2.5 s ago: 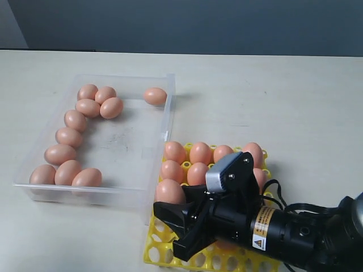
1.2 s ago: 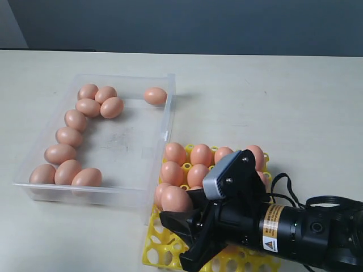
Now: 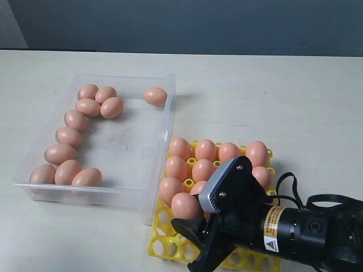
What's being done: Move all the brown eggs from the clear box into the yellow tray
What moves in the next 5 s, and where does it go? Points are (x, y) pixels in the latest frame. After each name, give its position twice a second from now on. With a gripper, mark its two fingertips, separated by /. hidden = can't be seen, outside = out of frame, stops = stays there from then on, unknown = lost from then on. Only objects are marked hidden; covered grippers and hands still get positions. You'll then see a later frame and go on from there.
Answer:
brown egg: (187, 207) (190, 212) (195, 219) (196, 219) (196, 220) (195, 222) (195, 222) (191, 219) (191, 219) (192, 219) hidden
robot's right gripper: (174, 225)/(192, 202) (171, 230)/(194, 199) (168, 193)/(195, 169) (192, 214)/(217, 188) (202, 200)/(203, 200) (210, 209)/(210, 209) (209, 192)/(209, 192) (204, 229)/(205, 229) (202, 232)/(203, 232) (185, 204)/(185, 204) (178, 198)/(178, 197)

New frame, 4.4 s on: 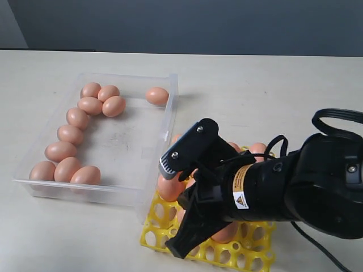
brown egg: (192, 219) hidden hidden hidden hidden hidden hidden (209, 231) stops
yellow egg tray: (213, 202) (213, 202) (213, 202) (213, 202) (214, 205) (219, 206) (224, 207) stops
robot's right gripper: (182, 202)/(182, 202) (181, 200)/(181, 200) (172, 195)/(172, 195) (164, 240)/(165, 240) (190, 257)/(190, 257) (207, 266)/(207, 266) (204, 241)/(204, 241) (138, 104)/(139, 103) (138, 89)/(151, 77) (82, 152)/(104, 133) (75, 174)/(101, 160)

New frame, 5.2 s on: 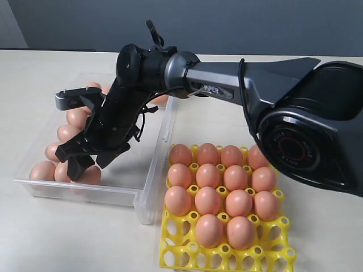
brown egg: (87, 177) (90, 174) (102, 144) (151, 146) hidden hidden hidden hidden hidden hidden (174, 228)
robot's right gripper: (71, 177)/(99, 165) (72, 183)/(98, 173) (89, 155)/(112, 139) (128, 143)/(152, 122) (168, 211)/(187, 183) (171, 229)/(189, 198) (171, 235)/(190, 204) (171, 235)/(191, 204) (171, 235)/(190, 204) (171, 239)/(193, 204) (167, 225)/(188, 190)

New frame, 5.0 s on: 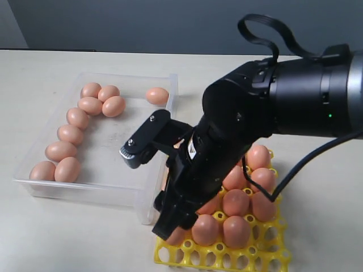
robot's right gripper: (167, 225)/(188, 190) (170, 210)/(170, 209) (182, 250)/(183, 250) (172, 237)/(172, 237) (174, 251)/(174, 250) (131, 130)/(131, 130) outside (166, 61)/(166, 61) (147, 78)/(159, 67) (159, 94)/(168, 80) (158, 100)/(166, 85)

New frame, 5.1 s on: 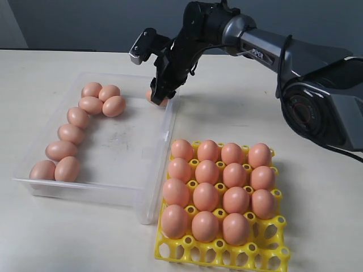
brown egg: (157, 97) (155, 96) (150, 86) (142, 70) (135, 53) (173, 80) (223, 117) (265, 153) (277, 182) hidden hidden
robot's right gripper: (157, 101)/(165, 87) (157, 105)/(164, 91) (156, 104)/(164, 91) (140, 97)/(148, 88) (133, 55)/(142, 46) (162, 113)/(167, 101) (227, 141)/(235, 121) (270, 160)/(280, 138) (277, 179)/(290, 157) (282, 217)/(293, 192) (273, 230)/(285, 205)

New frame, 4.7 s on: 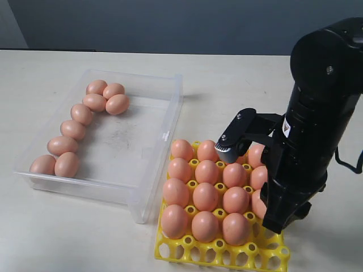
brown egg: hidden hidden (294, 249) (294, 250) (289, 248) (282, 246) (276, 243) (278, 241) (277, 241) (276, 241) (274, 242)
robot's right gripper: (277, 227)/(287, 201) (271, 232)/(283, 208) (286, 262)/(300, 237) (286, 264)/(300, 239) (286, 264)/(300, 239) (275, 253)/(290, 229) (268, 258)/(283, 236) (271, 256)/(286, 234) (271, 253)/(288, 232) (271, 253)/(288, 232) (268, 255)/(286, 234)

